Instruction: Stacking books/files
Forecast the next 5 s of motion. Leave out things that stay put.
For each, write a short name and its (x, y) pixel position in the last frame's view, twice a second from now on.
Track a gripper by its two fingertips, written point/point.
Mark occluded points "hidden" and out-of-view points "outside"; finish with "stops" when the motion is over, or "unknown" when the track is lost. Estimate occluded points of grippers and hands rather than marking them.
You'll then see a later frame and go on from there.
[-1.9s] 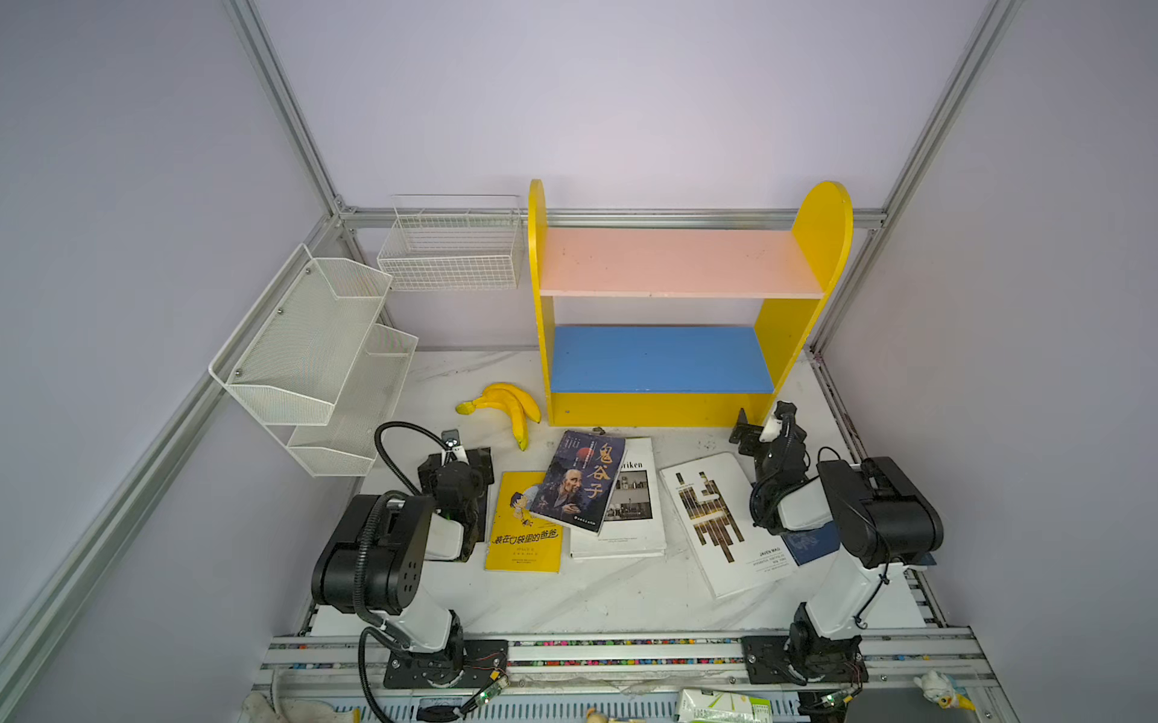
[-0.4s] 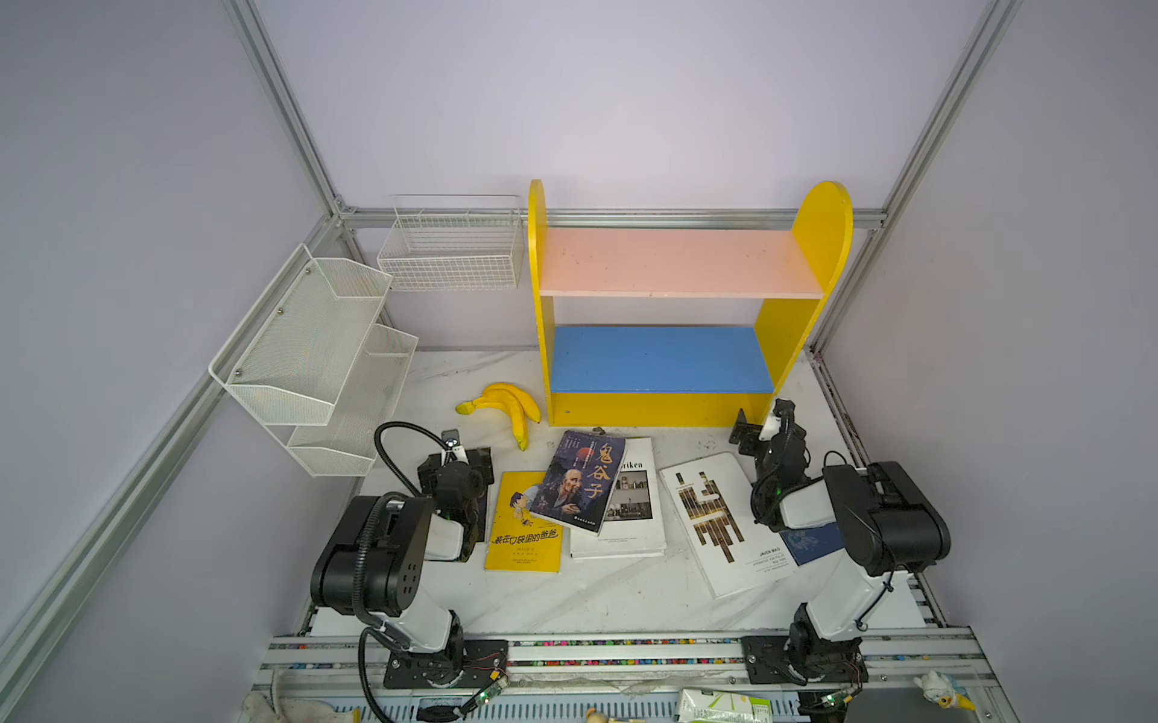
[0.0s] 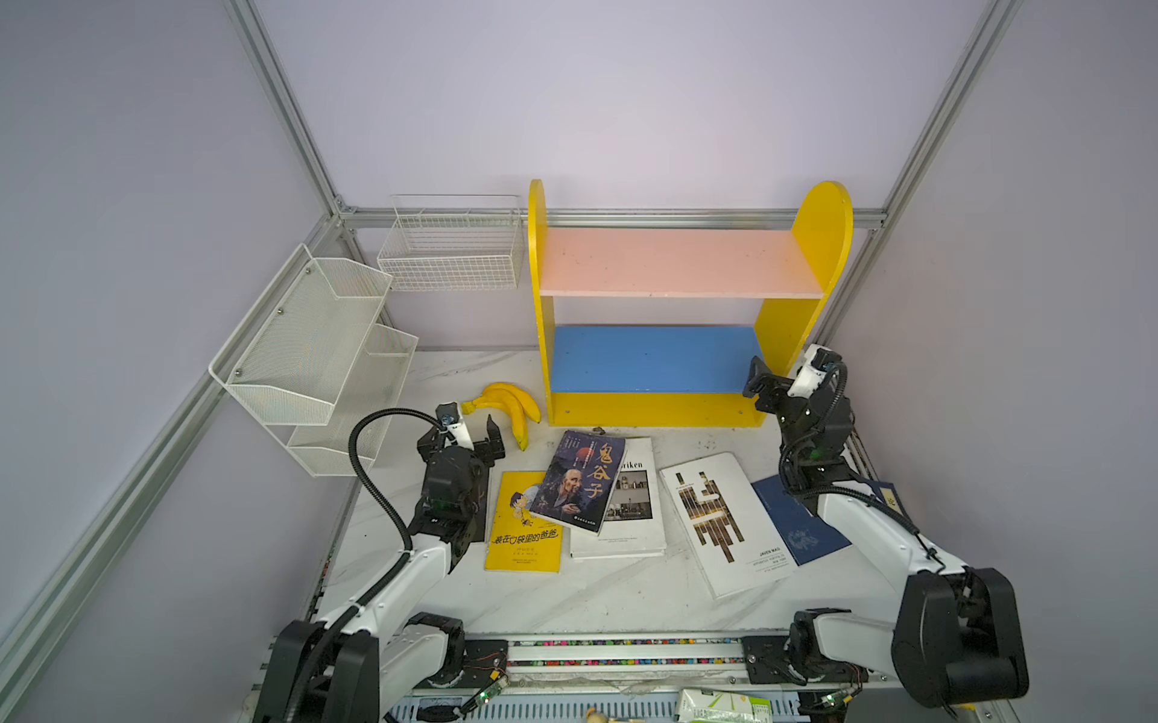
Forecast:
robot's left gripper: (440, 426)/(490, 418) (536, 462)/(570, 451) (578, 466)/(608, 458) (623, 480)/(661, 482) (657, 509)/(700, 511) (680, 518)/(722, 512) (686, 517)/(729, 509) (682, 519)/(725, 509) (687, 516)/(730, 508) (684, 505)/(727, 498) (689, 490)/(731, 483)
robot's right gripper: (754, 359)/(797, 369) (681, 422)/(707, 430) (635, 446)/(659, 458) (717, 425)/(755, 449) (726, 459)/(765, 479) (716, 468)/(752, 487) (716, 463)/(752, 482) (724, 465)/(762, 485) (719, 468)/(756, 488) stops

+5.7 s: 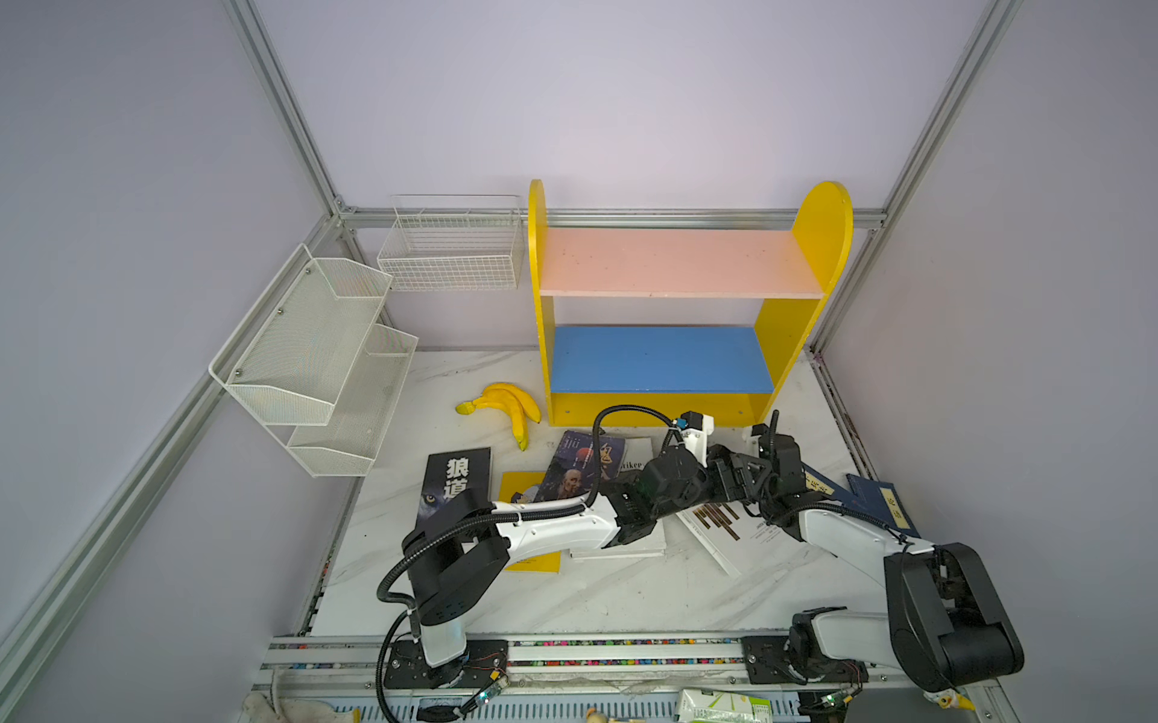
white book with brown stripes: (727, 506) (720, 506) (715, 509) (709, 512) (711, 509) (714, 506) (717, 504) (717, 496) (689, 463) (649, 415) (640, 381)
robot's left gripper: (732, 470)/(770, 465) (668, 495)/(708, 485) (680, 537)/(719, 520) (678, 541)/(715, 522) (683, 525)/(713, 514) (687, 515)/(705, 508) (693, 512)/(704, 508) (695, 504)/(703, 500) (670, 467)/(679, 463) (619, 412)/(627, 406) (609, 375)/(615, 369)
robot's right gripper: (694, 456)/(720, 476) (702, 434)/(734, 451) (699, 454)/(734, 471) (698, 460)/(732, 476) (696, 460)/(730, 476) (696, 456)/(729, 472) (698, 452)/(730, 469) (708, 418)/(740, 435) (728, 388)/(760, 403) (729, 389)/(758, 407) (702, 408)/(721, 431)

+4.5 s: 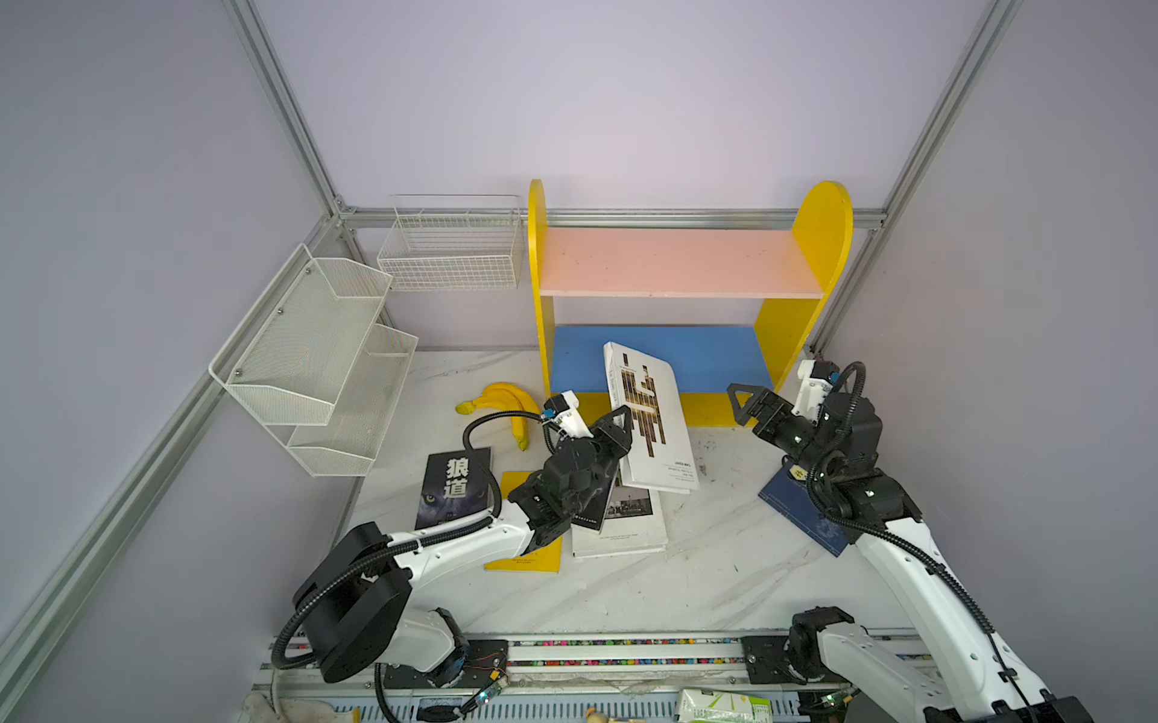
white book with brown stripes: (650, 418) (641, 383) (636, 368) (635, 367) (640, 362) (647, 353) (647, 355) (641, 361) (632, 356) stops
robot's left gripper: (620, 414)/(628, 408) (610, 378)/(616, 371) (611, 370)/(615, 363) (611, 367)/(615, 359) (611, 372)/(617, 360) (604, 377)/(619, 353) (546, 403)/(572, 376) (517, 417)/(546, 389) (512, 417)/(542, 390) (506, 418)/(535, 390) (503, 424)/(532, 395)
robot's right gripper: (730, 387)/(760, 405) (705, 405)/(725, 428) (663, 424)/(672, 449) (654, 398)/(655, 419) (659, 394)/(659, 406) (678, 371)/(680, 381) (678, 381)/(681, 387) (678, 384)/(680, 390) (674, 364)/(679, 373) stops

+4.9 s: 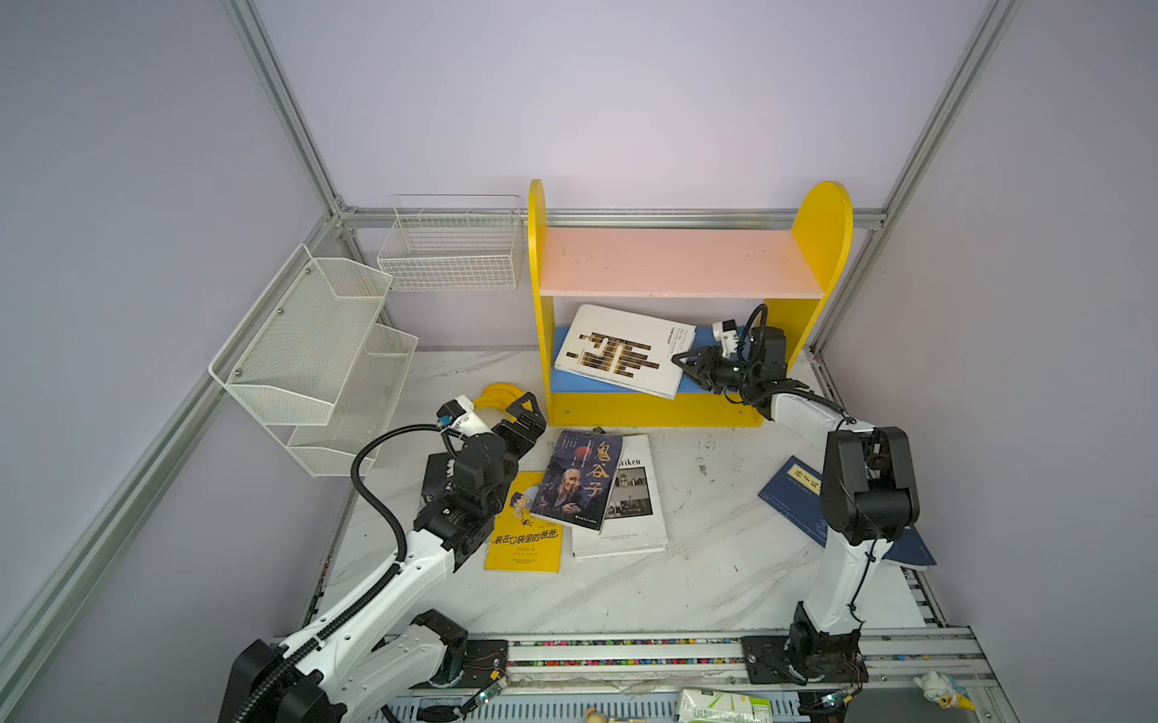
robot's left gripper: (503, 424)/(532, 395) (507, 425)/(540, 400) (522, 405)/(560, 397) (523, 402)/(559, 397) (527, 401)/(563, 396) (527, 403)/(562, 397) (526, 403)/(561, 396) (527, 404)/(562, 396) stops

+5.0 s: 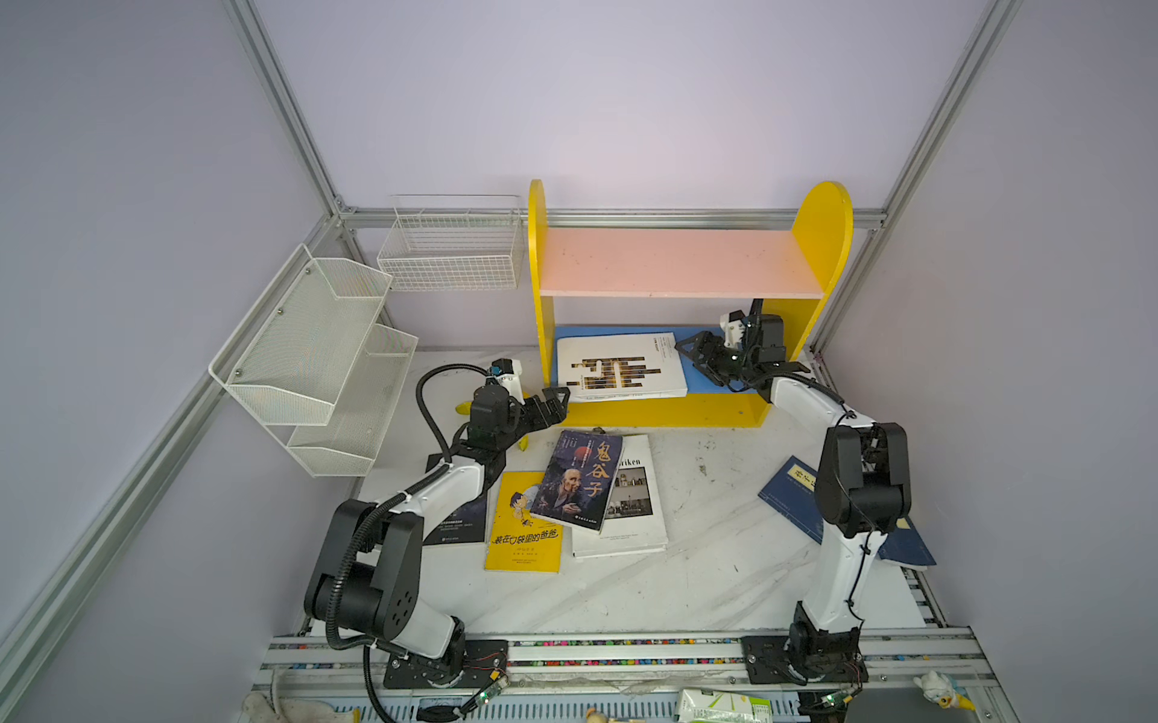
robot's left gripper: (535, 400)/(568, 391) (530, 407)/(568, 405) (529, 408)/(566, 406) (529, 398)/(564, 396) (531, 395)/(560, 393) (530, 394)/(558, 392) (530, 392)/(558, 389) (513, 369)/(555, 367) (524, 422)/(564, 422) (533, 474)/(571, 468) (547, 486)/(579, 479)
robot's right gripper: (675, 345)/(692, 362) (664, 359)/(685, 372) (658, 360)/(679, 372) (652, 361)/(672, 372) (650, 356)/(670, 367) (650, 354)/(670, 365) (649, 353)/(669, 364) (651, 351)/(678, 362) (675, 359)/(705, 367) (620, 453)/(647, 459) (598, 477)/(621, 483)

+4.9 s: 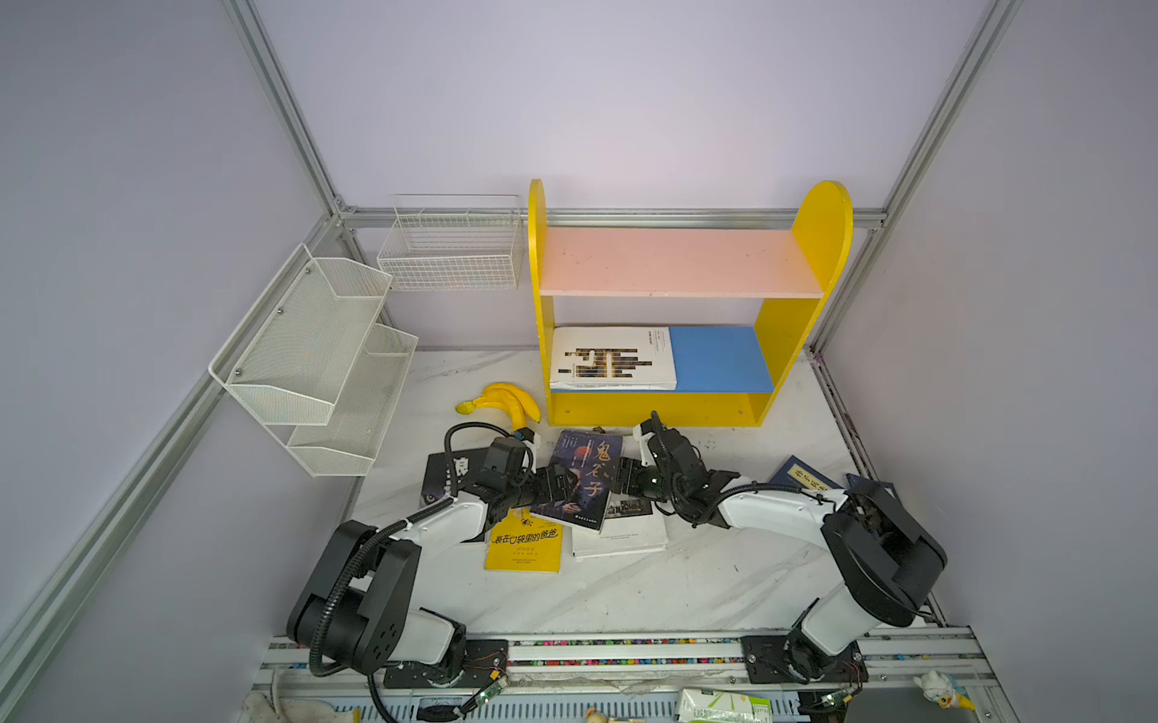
purple book with portrait: (577, 479) (584, 472) (570, 468) (522, 501) (512, 508) stops
white book with black-and-white photo: (615, 493) (615, 493) (615, 493) (614, 493) (613, 493) (613, 493) (615, 493) (614, 491) (605, 486) (592, 479) (565, 494)
robot's left gripper: (541, 487)/(576, 480) (556, 482)/(576, 477) (555, 471)/(572, 467) (481, 495)/(515, 479) (476, 502)/(519, 484) (545, 500)/(585, 492) (566, 509)/(605, 499) (576, 498)/(615, 488) (571, 489)/(610, 478) (555, 481)/(597, 470) (525, 483)/(569, 469)
robot's right gripper: (599, 473)/(623, 478) (595, 467)/(615, 471) (577, 473)/(595, 475) (530, 491)/(549, 491) (545, 472)/(573, 470) (626, 449)/(660, 453) (634, 482)/(664, 485) (627, 479)/(651, 485) (619, 472)/(638, 481) (600, 475)/(619, 483) (573, 491)/(592, 496)

